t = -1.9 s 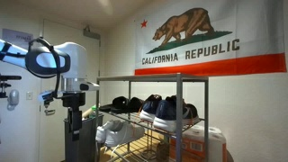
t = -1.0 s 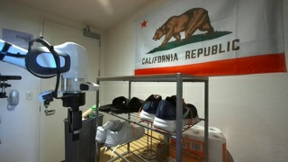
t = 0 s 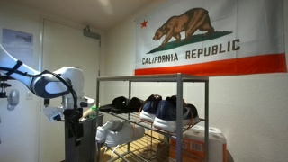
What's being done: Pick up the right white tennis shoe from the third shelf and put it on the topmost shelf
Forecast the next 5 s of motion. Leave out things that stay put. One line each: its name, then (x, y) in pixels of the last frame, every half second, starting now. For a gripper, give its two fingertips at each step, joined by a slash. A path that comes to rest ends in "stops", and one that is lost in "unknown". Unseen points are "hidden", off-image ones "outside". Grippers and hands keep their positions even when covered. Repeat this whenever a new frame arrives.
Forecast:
gripper: (78, 145)/(71, 137) (92, 143)/(84, 137) (100, 140)/(95, 132) (103, 138)/(100, 129) (106, 133)/(104, 125) (104, 137)/(103, 129) (105, 137)/(104, 129) (111, 135)/(110, 127) (116, 133)/(114, 126) (118, 134)/(116, 128) (118, 141)/(116, 134)

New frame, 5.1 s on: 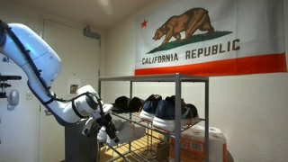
white tennis shoe: (125, 134) (125, 134) (124, 135) (120, 136) (113, 139) (106, 143) (100, 146) (94, 147) (85, 142) (84, 126) (83, 111)
gripper: (118, 141)/(116, 134) (117, 139)/(117, 136) (116, 138)/(116, 137) (114, 138)/(114, 138) (106, 142)/(106, 142) (98, 145)/(98, 144) (91, 145)/(92, 145) (86, 144)/(86, 143) (73, 137)/(74, 136) (69, 125)/(70, 125) (73, 105)/(73, 106)

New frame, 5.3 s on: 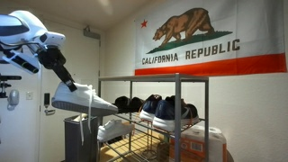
white tennis shoe: (83, 101) (86, 87) (90, 76) (94, 66) (96, 51) (106, 53) (116, 62) (120, 66) stops
gripper: (75, 90)/(76, 90) (78, 73)/(79, 74) (86, 61)/(86, 62) (90, 48)/(90, 49) (89, 31)/(89, 32) (100, 33)/(100, 34) (116, 53)/(116, 54) (117, 60)/(117, 61) (117, 59)/(116, 65) (114, 53)/(113, 61) (106, 45)/(107, 55)

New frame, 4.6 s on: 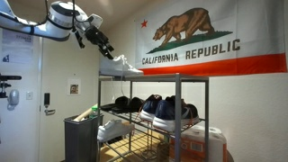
white tennis shoe: (119, 67) (119, 67) (119, 67) (121, 67) (123, 68) (125, 68) stops
gripper: (113, 51)/(112, 59) (104, 44)/(105, 54) (94, 45)/(95, 57) (94, 49)/(94, 61) (102, 56)/(100, 67) (108, 60)/(105, 69) (112, 62)/(108, 71) (109, 64)/(106, 72) (102, 63)/(99, 72) (94, 60)/(90, 69) (90, 62)/(84, 69)

